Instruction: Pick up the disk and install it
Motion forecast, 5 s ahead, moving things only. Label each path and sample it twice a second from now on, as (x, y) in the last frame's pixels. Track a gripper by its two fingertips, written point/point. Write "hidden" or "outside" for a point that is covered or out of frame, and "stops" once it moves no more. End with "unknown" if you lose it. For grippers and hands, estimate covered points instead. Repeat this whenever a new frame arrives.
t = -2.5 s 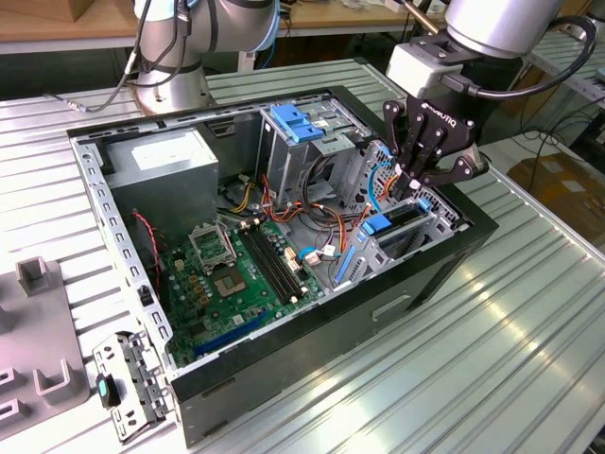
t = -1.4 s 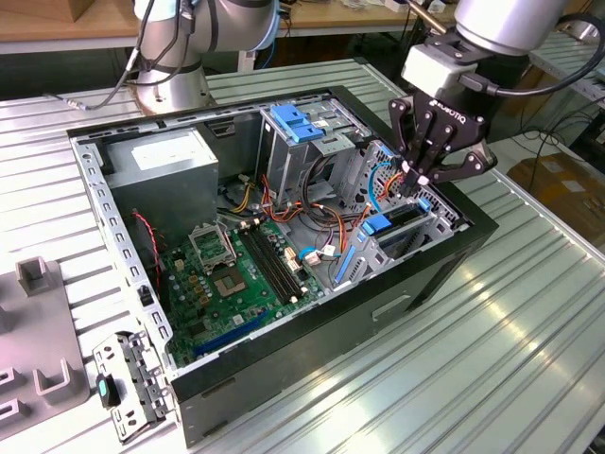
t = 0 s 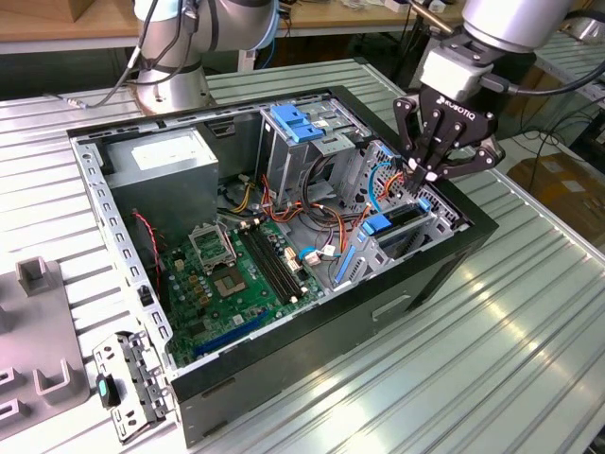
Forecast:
black power connector with red and orange wires: (411, 186) (417, 182) (422, 180) (425, 178) (428, 177) (430, 177) (432, 176) stops
gripper: (417, 185)/(417, 185) (421, 181)/(422, 181) (426, 178)/(426, 178) (430, 174)/(431, 175) (431, 174)/(432, 174) (432, 174)/(432, 174) (436, 171)/(437, 172) (435, 167)/(447, 172) (438, 163)/(455, 170) stops

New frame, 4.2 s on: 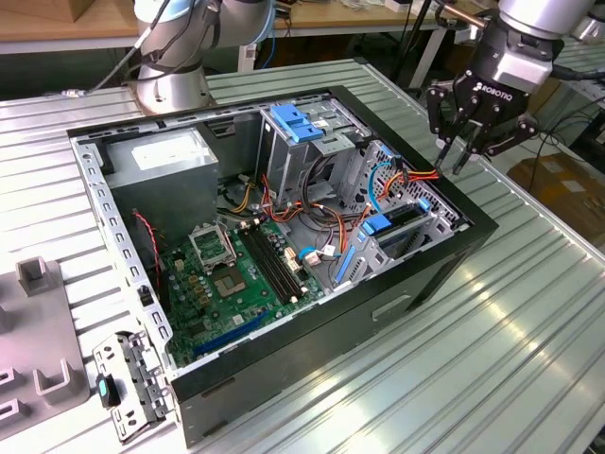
gripper: (440, 161)/(456, 168) (439, 162)/(455, 167) (437, 166)/(453, 170) (434, 171)/(450, 174) (439, 172)/(445, 173) (444, 166)/(448, 167) (443, 167)/(447, 167) (440, 168)/(444, 169) (438, 168)/(443, 169) (434, 170)/(438, 171) (433, 170)/(438, 172)

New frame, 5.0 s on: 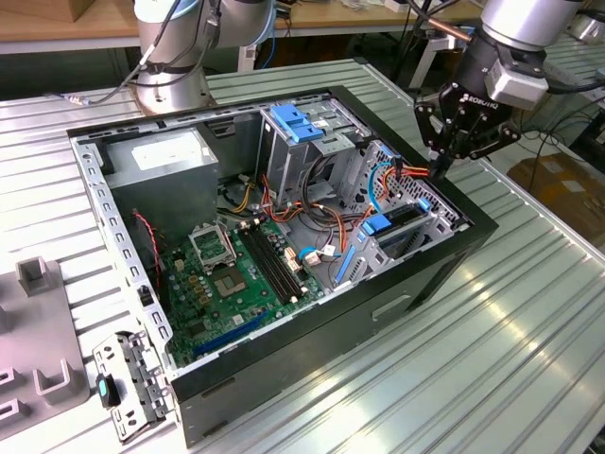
black power connector with red and orange wires: (429, 174) (428, 174) (428, 174) (426, 175) (424, 176) (420, 178) (419, 179) (419, 179) stops
gripper: (433, 170)/(438, 172) (433, 171)/(438, 172) (432, 171)/(437, 173) (431, 172)/(436, 174) (427, 173)/(431, 175) (425, 174)/(429, 177) (423, 175)/(428, 177) (422, 176)/(426, 178) stops

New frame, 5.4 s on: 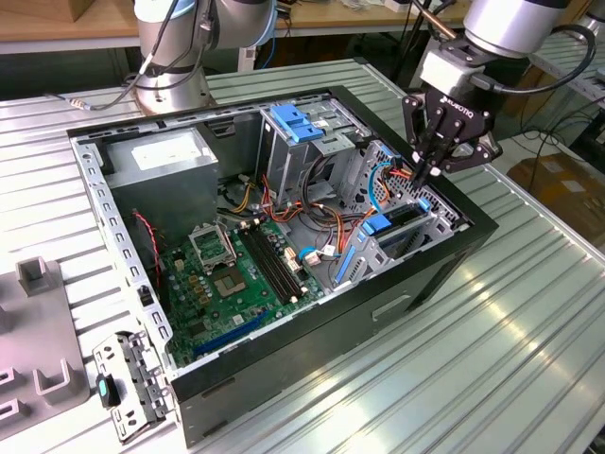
black power connector with red and orange wires: (413, 182) (413, 182) (410, 184) (407, 188) (402, 193) (402, 195) (402, 198) (402, 201) stops
gripper: (419, 178)/(422, 181) (418, 178)/(422, 181) (417, 179)/(421, 182) (410, 184)/(413, 188) (407, 190)/(410, 193) (407, 196)/(411, 199) (408, 198)/(411, 201) (407, 199)/(410, 202) (405, 202)/(409, 205) (405, 202)/(408, 205) (406, 196)/(413, 203)

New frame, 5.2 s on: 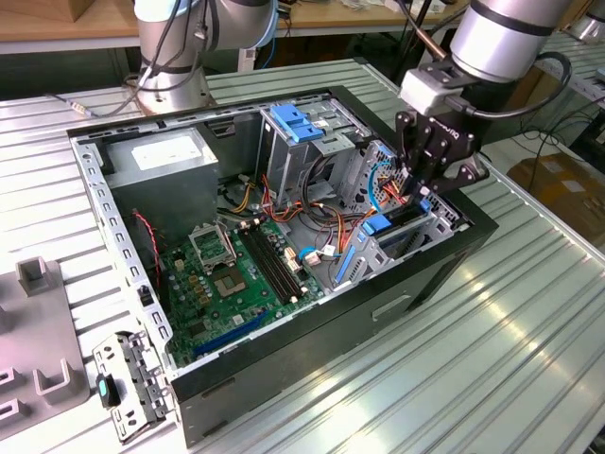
gripper: (407, 193)/(415, 200) (409, 191)/(416, 197) (412, 194)/(413, 194) (412, 194)/(413, 194) (412, 194)/(413, 194) (411, 194)/(411, 195) (404, 197)/(405, 197) (410, 186)/(410, 186) (412, 177)/(412, 178) (409, 171)/(409, 171) (405, 163)/(405, 163)

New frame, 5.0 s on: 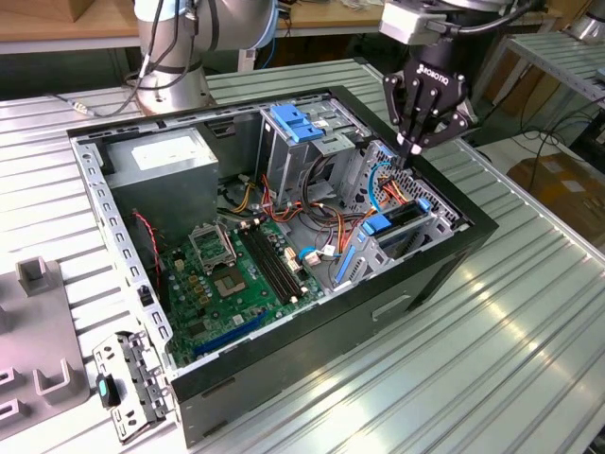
gripper: (405, 163)/(405, 163) (400, 156)/(401, 157) (394, 150)/(394, 150) (392, 151)/(399, 155) (388, 152)/(399, 158) (389, 158)/(400, 164) (391, 163)/(402, 168) (395, 167)/(402, 170) (396, 169)/(400, 170) (395, 172)/(398, 173) (392, 175)/(396, 177)

